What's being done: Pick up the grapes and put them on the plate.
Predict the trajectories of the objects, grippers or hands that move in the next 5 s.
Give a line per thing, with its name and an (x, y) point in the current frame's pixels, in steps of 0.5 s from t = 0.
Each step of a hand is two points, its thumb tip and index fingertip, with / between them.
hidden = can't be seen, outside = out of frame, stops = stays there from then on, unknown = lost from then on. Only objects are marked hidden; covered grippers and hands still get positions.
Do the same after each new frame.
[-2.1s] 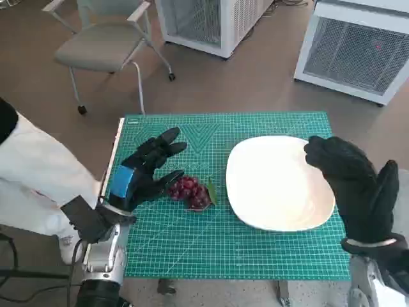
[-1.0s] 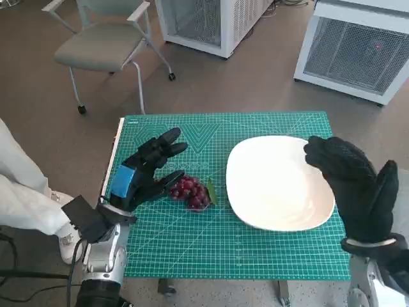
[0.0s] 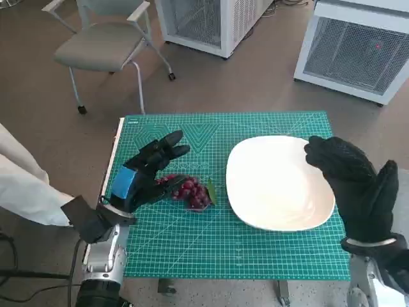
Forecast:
left black-gloved robot hand: (185, 178)/(189, 148) (180, 185)/(185, 139) (158, 201)/(182, 148) (164, 209)/(185, 156) (170, 208)/(187, 158) (180, 206)/(191, 156) (188, 205)/(196, 156) (192, 203)/(199, 155) (193, 202)/(199, 155) (193, 201)/(199, 155) (192, 200)/(197, 161)

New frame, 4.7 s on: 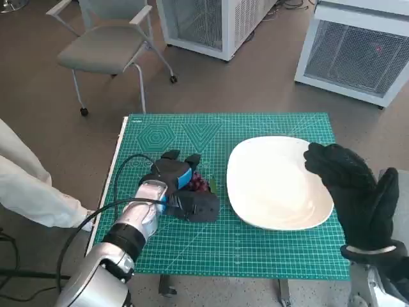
bunch of red grapes: (186, 189) (187, 189) (186, 192) (185, 194) (185, 194) (185, 195) (185, 194) (186, 191) (188, 177) (195, 172) (201, 167)
left black-gloved robot hand: (193, 201)/(199, 155) (191, 199)/(196, 164) (189, 198)/(194, 172) (188, 197)/(194, 176) (188, 198)/(194, 177) (188, 198)/(194, 177) (187, 196)/(195, 176) (186, 192)/(196, 172) (183, 180)/(197, 157) (189, 174)/(204, 151) (194, 168)/(210, 145)

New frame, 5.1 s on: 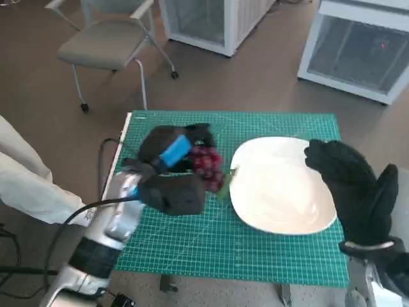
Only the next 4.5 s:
bunch of red grapes: (203, 166) (236, 166) (270, 166) (297, 167) (298, 171) (295, 189) (292, 192) (289, 190) (292, 191) (293, 191)
left black-gloved robot hand: (195, 167)/(212, 144) (229, 166)/(247, 144) (263, 165)/(283, 144) (292, 165)/(312, 146) (293, 169)/(311, 148) (297, 177)/(326, 141) (295, 174)/(326, 128) (279, 169)/(302, 113) (229, 171)/(233, 113) (199, 172)/(191, 114)
right black-gloved robot hand: (392, 166)/(312, 143) (396, 169)/(315, 144) (399, 173)/(317, 146) (403, 176)/(320, 147) (404, 176)/(321, 147) (403, 177)/(320, 148) (403, 177)/(321, 147) (402, 176)/(321, 147) (400, 173)/(320, 145) (399, 171)/(319, 145)

